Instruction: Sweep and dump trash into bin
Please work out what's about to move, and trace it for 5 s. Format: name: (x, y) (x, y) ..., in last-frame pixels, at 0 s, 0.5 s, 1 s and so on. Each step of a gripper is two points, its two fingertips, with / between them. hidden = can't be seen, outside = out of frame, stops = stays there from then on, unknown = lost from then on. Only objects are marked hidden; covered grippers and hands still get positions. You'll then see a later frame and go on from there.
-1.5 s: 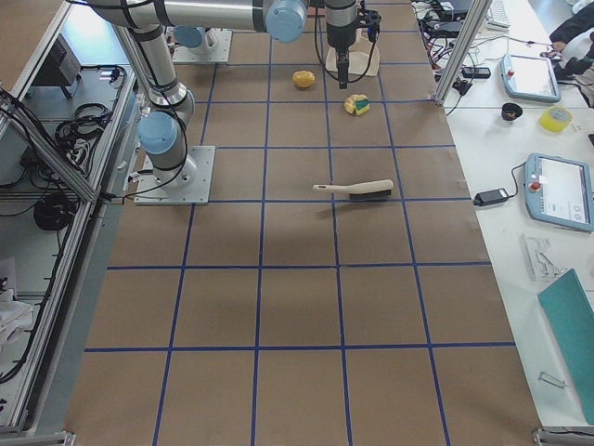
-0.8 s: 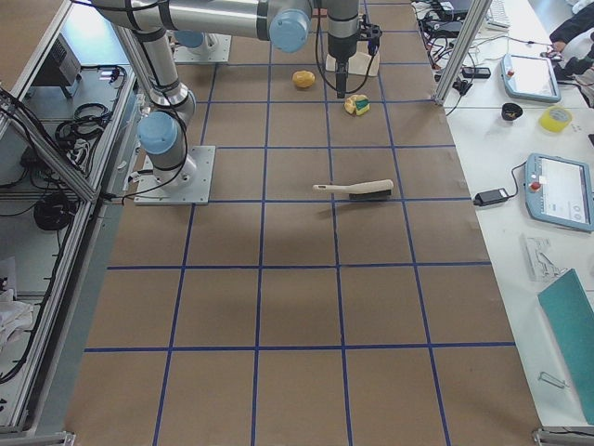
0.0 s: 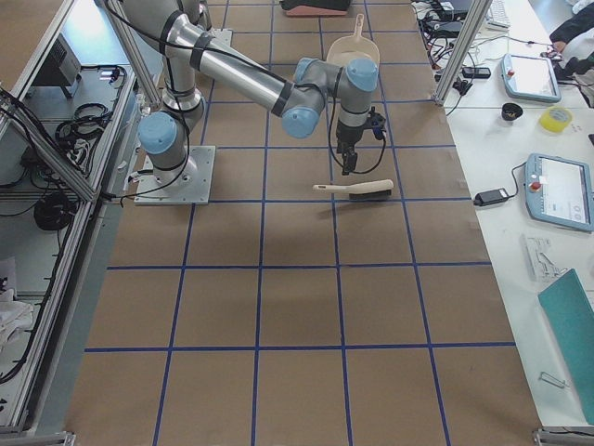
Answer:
beige hand brush with black bristles: (360, 190) (360, 190) (360, 190) (361, 189) (362, 187) (359, 175) (353, 153) (346, 131) (345, 111) (349, 93) (353, 75)
beige dustpan: (353, 55) (353, 55) (353, 55) (353, 55) (353, 55) (353, 56) (355, 59) (356, 62) (357, 64) stops
green and yellow sponge: hidden hidden (362, 106) (362, 106) hidden hidden hidden (362, 106) (362, 101) (362, 90) (363, 80)
curved yellow pastry: hidden hidden (353, 102) (353, 102) (353, 102) (353, 102) (353, 102) (353, 102) (352, 99) (349, 93) (347, 86)
robot's left gripper: outside outside (348, 10)/(368, 9) (346, 20)/(366, 20) (345, 26)/(364, 25) (349, 28)/(362, 28) (358, 25)/(365, 25) (357, 28)/(364, 28) (354, 37)/(361, 37) stops
robot's right gripper: (340, 154)/(345, 174) (330, 170)/(335, 191) (322, 177)/(327, 196) (321, 181)/(325, 198) (323, 187)/(325, 193) (325, 170)/(326, 176) (317, 130)/(317, 134) (308, 109)/(307, 113) (313, 97)/(311, 101) (321, 91)/(321, 96) (321, 75)/(322, 81)

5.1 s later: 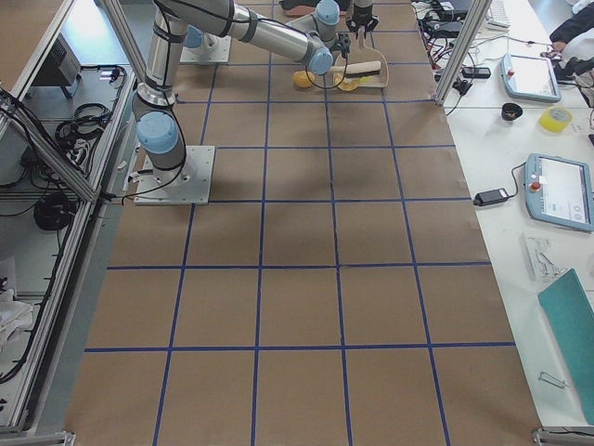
beige hand brush with black bristles: (355, 70) (358, 78) (359, 82) (355, 78) (347, 78) (331, 85) (318, 86) (308, 82) (297, 77) (300, 70) (312, 79)
beige dustpan: (360, 66) (360, 68) (360, 69) (358, 70) (355, 68) (351, 60) (342, 56) (329, 57) (316, 57) stops
round orange lump: (303, 79) (303, 79) (303, 79) (303, 79) (303, 79) (303, 79) (304, 78) (305, 75) (306, 72) (307, 59) hidden
green and yellow sponge: (363, 77) (363, 75) (364, 73) (365, 71) (364, 67) (360, 60) (352, 56) (338, 58) (325, 59) (322, 58) hidden
curved yellow pastry: (346, 85) (343, 85) (342, 82) (344, 76) (344, 69) (341, 62) (333, 58) (319, 59) (306, 60) (303, 58) hidden
robot's left gripper: (358, 38)/(365, 38) (358, 38)/(365, 38) (358, 41)/(365, 41) (354, 44)/(361, 44) (355, 43)/(362, 43) (354, 35)/(361, 35) (340, 23)/(347, 23) (319, 27)/(326, 27) (313, 32)/(320, 32) stops
robot's right gripper: (322, 69)/(322, 74) (331, 62)/(331, 68) (320, 74)/(317, 79) (317, 65)/(314, 70) (321, 62)/(319, 67) (303, 72)/(302, 75) (277, 66)/(275, 69) (260, 59)/(257, 61) (260, 63)/(258, 67) (267, 59)/(267, 63) (269, 69)/(269, 73)

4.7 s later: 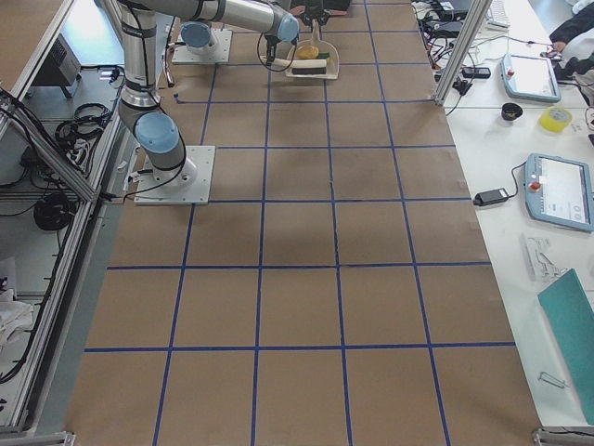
beige hand brush with black bristles: (304, 67) (318, 88) (331, 109) (344, 133) (355, 160) (367, 187) (366, 187) (363, 189) (360, 191) stops
beige dustpan: (313, 58) (318, 52) (322, 46) (325, 43) hidden hidden hidden hidden hidden hidden hidden
robot's left gripper: (314, 32)/(321, 32) (314, 33)/(321, 33) (316, 30)/(323, 30) (331, 1)/(338, 2) outside outside outside outside outside outside outside
robot's right gripper: (269, 61)/(269, 65) (274, 75)/(274, 79) (290, 94)/(289, 98) (311, 128)/(311, 132) (326, 171)/(326, 177) (328, 181)/(328, 187) (327, 182)/(328, 188) (330, 177)/(332, 190) (351, 140)/(355, 161) (346, 76)/(346, 96) (335, 41)/(333, 58)

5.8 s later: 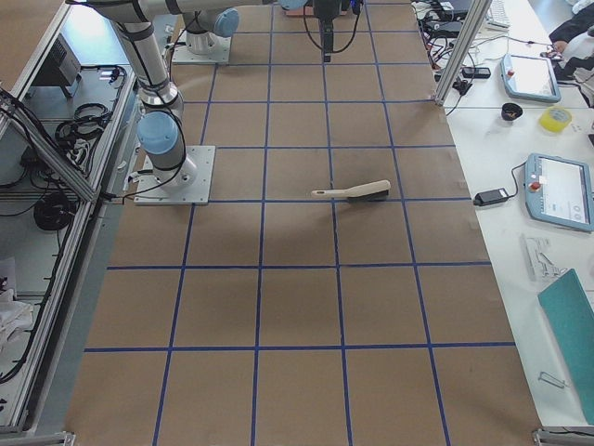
beige dustpan: hidden hidden hidden hidden hidden hidden (352, 25) (355, 34) (359, 49) (360, 54) (359, 55)
robot's left gripper: outside outside outside outside outside outside outside (355, 14)/(361, 14) (357, 27)/(363, 27) stops

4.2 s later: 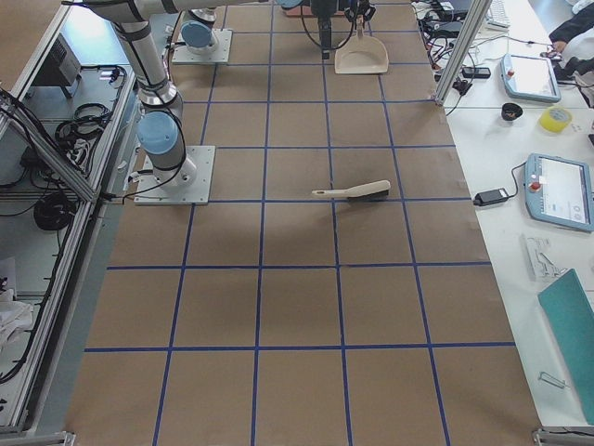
robot's left gripper: (357, 29)/(364, 28) (357, 28)/(363, 27) (352, 30)/(359, 29) (351, 27)/(358, 27) (348, 26)/(359, 25) (353, 17)/(364, 18) outside outside outside/(338, 11) outside/(328, 6) outside

